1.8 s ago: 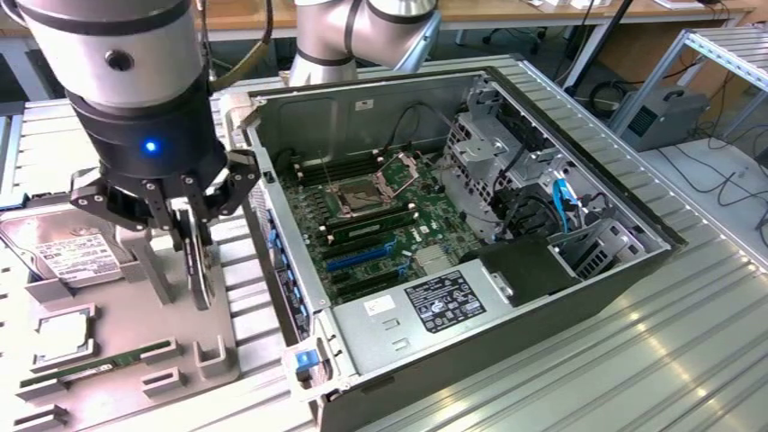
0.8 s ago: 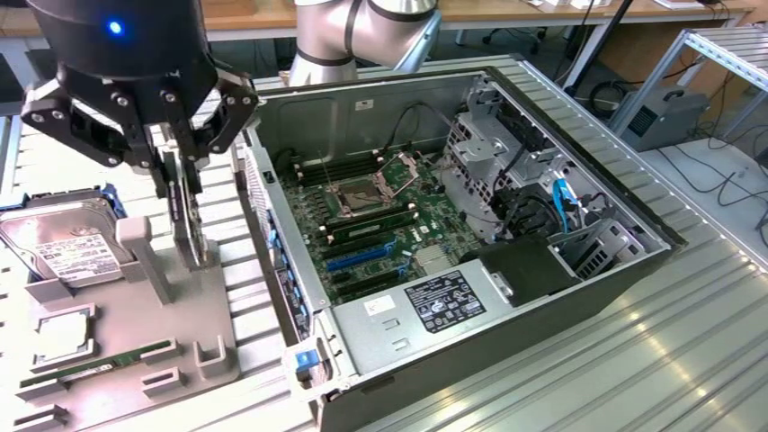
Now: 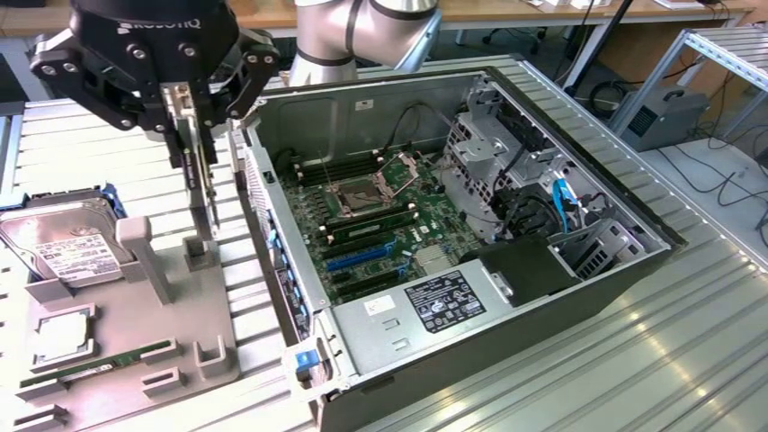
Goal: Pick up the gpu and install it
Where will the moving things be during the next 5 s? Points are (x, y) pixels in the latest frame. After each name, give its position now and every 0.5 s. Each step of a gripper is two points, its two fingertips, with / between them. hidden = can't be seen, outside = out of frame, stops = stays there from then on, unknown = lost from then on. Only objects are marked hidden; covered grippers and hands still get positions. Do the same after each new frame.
graphics card with black fan: (197, 172) (248, 162) (293, 154) (331, 147) (368, 140) (398, 133) (422, 128) (444, 122) (462, 118) (474, 115) (486, 112)
gripper: (204, 154)/(181, 158) (245, 147)/(223, 150) (297, 138)/(276, 140) (332, 131)/(313, 134) (364, 126)/(345, 128) (393, 120)/(376, 123) (431, 114)/(415, 116) (466, 108)/(451, 109) (469, 107)/(455, 109) (506, 101)/(492, 102) (530, 96)/(517, 98)

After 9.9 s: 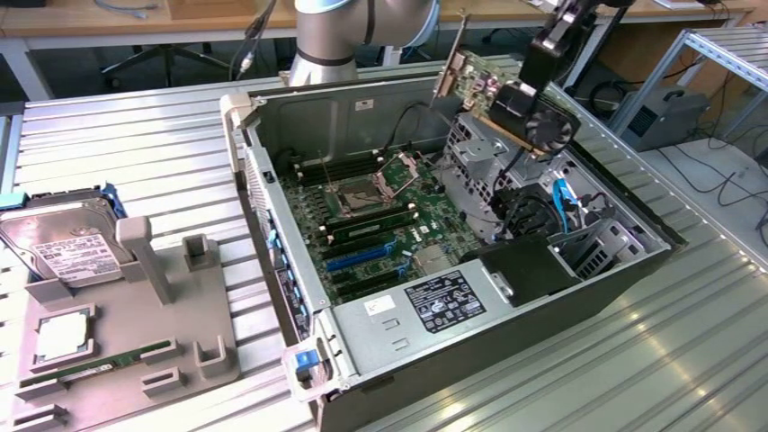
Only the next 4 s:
graphics card with black fan: (509, 104) (508, 105) (507, 107) (506, 110) (506, 112) (506, 114) (508, 117) stops
gripper: (529, 96)/(523, 102) (527, 97)/(523, 105) (526, 98)/(524, 107) (524, 100)/(525, 109) (523, 102)/(527, 112) (522, 103)/(528, 113) (522, 104)/(530, 114) stops

